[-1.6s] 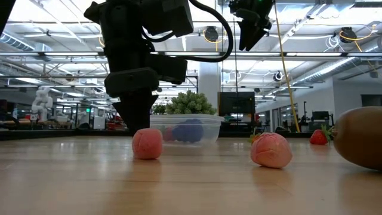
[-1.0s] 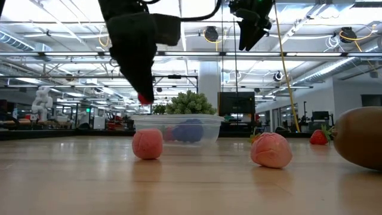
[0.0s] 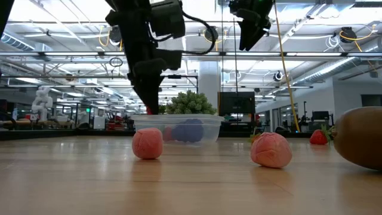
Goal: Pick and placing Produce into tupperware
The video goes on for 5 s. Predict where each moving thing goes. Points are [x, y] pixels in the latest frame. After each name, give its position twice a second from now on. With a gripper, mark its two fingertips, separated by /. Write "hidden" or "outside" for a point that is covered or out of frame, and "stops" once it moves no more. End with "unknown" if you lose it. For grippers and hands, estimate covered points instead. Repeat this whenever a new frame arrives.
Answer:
small red berry: [152, 111] [154, 121] [156, 128] hidden hidden hidden hidden hidden hidden hidden hidden
robot's left gripper: [156, 113]/[157, 114] [156, 120]/[158, 120] [159, 128]/[161, 129] [158, 129]/[159, 130] [157, 129]/[160, 130] [164, 106]/[166, 107] [154, 76]/[155, 72] [149, 52]/[148, 38] [144, 120]/[141, 121] [147, 120]/[143, 117] [148, 124]/[144, 121]

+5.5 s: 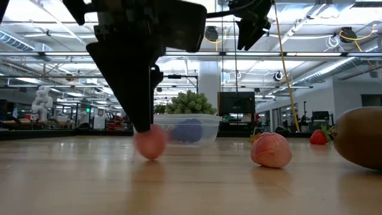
round pink fruit: [150, 142] [206, 139] [198, 139] [190, 140] [184, 140] [184, 140] [184, 140] [184, 140] [184, 140] [187, 140] [188, 141]
robot's left gripper: [148, 134]/[144, 132] [146, 144]/[142, 143] [172, 138]/[173, 137] [178, 137]/[181, 136] [174, 123]/[177, 118] [181, 110]/[186, 107] [181, 112]/[188, 106] [180, 116]/[188, 110] [182, 126]/[190, 123] [187, 133]/[196, 133] [186, 136]/[195, 134]

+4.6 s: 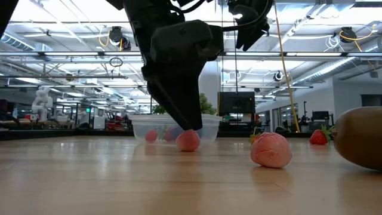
round pink fruit: [188, 140] [188, 141] [188, 141] [188, 141] [180, 139] [156, 139] [155, 142] [158, 142] [163, 143] [168, 144] [169, 144]
robot's left gripper: [188, 134]/[197, 133] [186, 136]/[194, 134] [186, 137]/[194, 135] [184, 136]/[193, 136] [183, 137]/[197, 134] [169, 138]/[182, 139] [167, 133]/[180, 134] [156, 129]/[170, 126] [158, 131]/[173, 127] [159, 134]/[175, 129] [157, 153]/[174, 151]

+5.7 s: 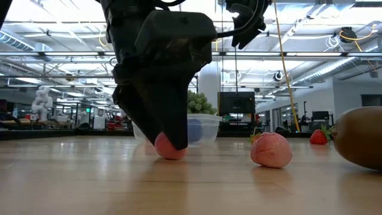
round pink fruit: [171, 145] [169, 137] [162, 120] [131, 70] [141, 78] [154, 99] [164, 104] [169, 120] [169, 127] [171, 132] [173, 135]
blue grape bunch: [187, 131] [187, 131] [187, 131] [187, 131] [187, 131] [187, 131] [187, 131] [189, 131] [196, 131] stops
robot's left gripper: [165, 150]/[183, 149] [170, 150]/[179, 149] [163, 120]/[171, 119] [132, 74]/[136, 74] [140, 80]/[143, 81] [158, 100]/[161, 99] [166, 107]/[169, 106] [172, 119]/[175, 119] [171, 126]/[174, 126] [170, 126]/[176, 125] [173, 85]/[177, 83]
robot's right gripper: [233, 47]/[239, 49] [233, 47]/[239, 49] [233, 47]/[239, 49] [223, 41]/[229, 42] [231, 34]/[239, 30] [241, 22]/[250, 19] [239, 24]/[249, 22] stops

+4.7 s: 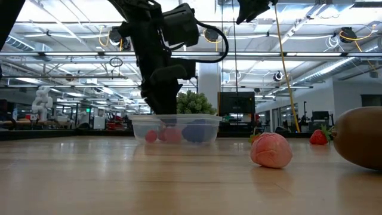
robot's left gripper: [170, 125]/[175, 124] [157, 51]/[160, 48] [102, 17]/[105, 11] [98, 17]/[100, 12] stops
robot's right gripper: [237, 24]/[246, 22] [241, 28]/[250, 25] [229, 14]/[234, 18] outside [261, 32]/[262, 60] [248, 25]/[249, 49] [262, 64]/[259, 74] [254, 80]/[251, 88] [256, 96]/[256, 102] [258, 111]/[259, 117] [257, 113]/[258, 119]

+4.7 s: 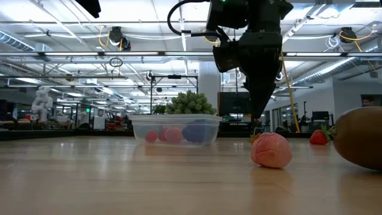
robot's right gripper: [256, 113]/[257, 119] [257, 113]/[258, 119] [256, 111]/[259, 119] [259, 119]/[263, 126] [261, 131]/[266, 139] [251, 130]/[257, 138] [254, 138]/[261, 145] [249, 139]/[257, 145] [241, 137]/[249, 144] [245, 139]/[251, 146] [250, 145]/[256, 151]

